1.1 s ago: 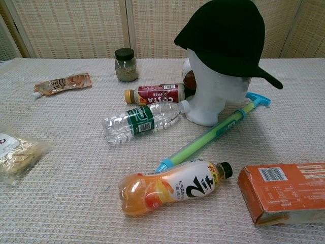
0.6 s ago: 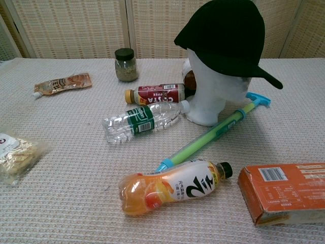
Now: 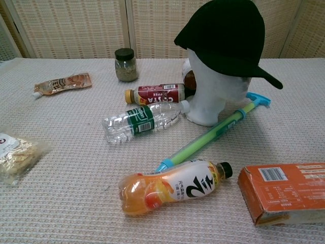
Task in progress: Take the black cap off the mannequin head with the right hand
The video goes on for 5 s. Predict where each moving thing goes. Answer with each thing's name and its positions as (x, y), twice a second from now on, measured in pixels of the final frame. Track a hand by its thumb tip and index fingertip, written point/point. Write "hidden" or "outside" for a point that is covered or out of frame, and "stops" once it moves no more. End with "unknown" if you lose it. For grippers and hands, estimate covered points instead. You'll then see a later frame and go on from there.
black baseball cap: (227, 41) (227, 41) (233, 36) (243, 26) (248, 14) (250, 11) (271, 27) (297, 60) (299, 83) (297, 90) (297, 90)
right robot hand: outside (279, 99)/(278, 67) (280, 81)/(274, 51) (295, 67)/(282, 37) outside outside outside outside outside (322, 86)/(314, 59) outside

